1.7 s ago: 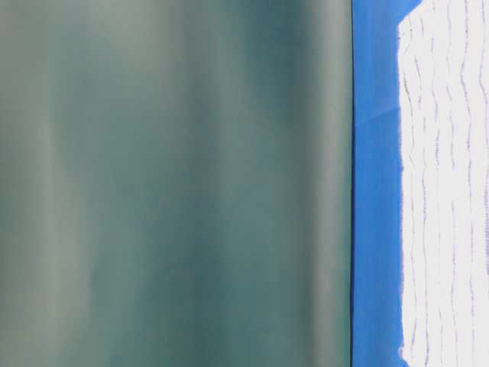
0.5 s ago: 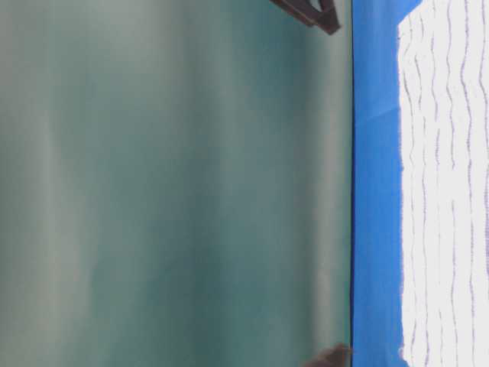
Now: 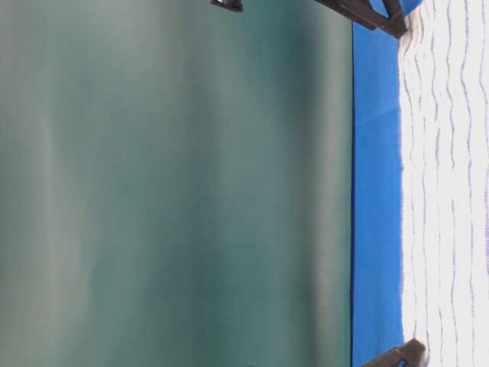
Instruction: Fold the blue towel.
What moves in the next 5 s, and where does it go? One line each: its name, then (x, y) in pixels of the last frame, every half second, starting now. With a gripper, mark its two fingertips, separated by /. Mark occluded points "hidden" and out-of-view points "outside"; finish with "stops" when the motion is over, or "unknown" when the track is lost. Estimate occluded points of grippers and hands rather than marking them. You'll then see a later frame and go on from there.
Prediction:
white towel with blue stripes: (446, 183) (445, 183) (443, 183) (429, 180) (446, 191) (469, 204) (475, 191) (475, 191) (474, 197) stops
left gripper: (416, 340)/(424, 349) (411, 337)/(418, 346) (410, 331)/(416, 344) (386, 330)/(396, 340) outside outside outside outside outside outside outside
right gripper: (399, 37)/(407, 31) (399, 38)/(407, 31) (396, 40)/(405, 31) (360, 36)/(370, 28) outside outside outside outside outside outside outside

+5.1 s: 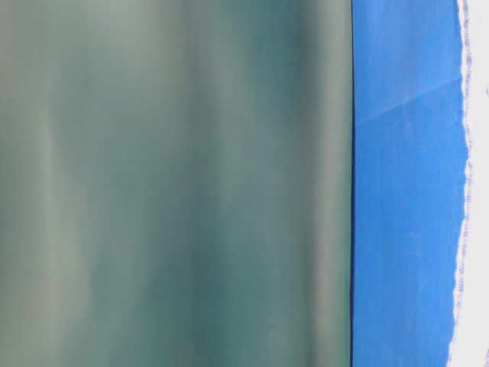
white towel with blue stripes: (474, 199) (474, 197) (468, 194) (442, 188) (416, 181) (398, 152) (380, 77) (372, 46) (404, 107) (435, 167) (439, 170)
left gripper: outside outside outside outside outside (351, 262)/(361, 271) (327, 124)/(342, 136) outside outside (487, 176)/(487, 195) (470, 179)/(472, 195)
right gripper: outside outside outside outside outside (275, 36)/(283, 27) (264, 61)/(273, 52) outside outside (346, 195)/(352, 186) (348, 193)/(354, 184)

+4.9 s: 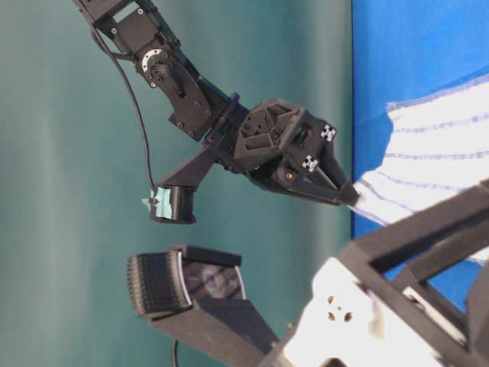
white towel with blue stripes: (439, 170) (441, 170) (443, 170) (443, 170) (443, 170) (440, 172) (433, 174) (418, 174) (428, 174) (464, 170) (482, 168)
left gripper: (487, 174)/(487, 191) (410, 195)/(416, 207) (349, 212)/(359, 219) (376, 207)/(384, 214) (403, 202)/(409, 208) (406, 217)/(411, 234) (393, 227)/(401, 250) (367, 233)/(378, 247) (414, 258)/(426, 267) (478, 294)/(484, 307) (487, 311)/(487, 329)
right gripper: (353, 205)/(359, 196) (330, 153)/(337, 145) (317, 112)/(325, 104) (362, 123)/(368, 115) (406, 133)/(411, 126) (403, 137)/(409, 130) (387, 139)/(394, 130) (367, 128)/(376, 119) (396, 97)/(407, 86) outside outside

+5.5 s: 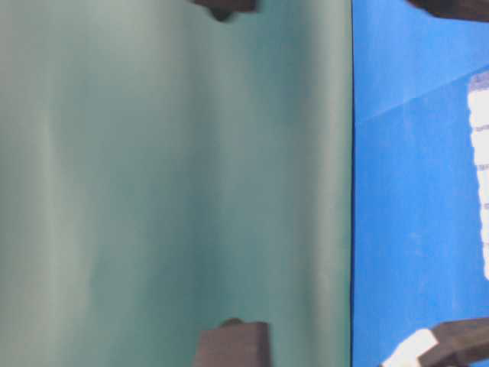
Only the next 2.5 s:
left gripper: (487, 313)/(487, 336) (452, 292)/(475, 322) (343, 325)/(368, 345) outside outside outside

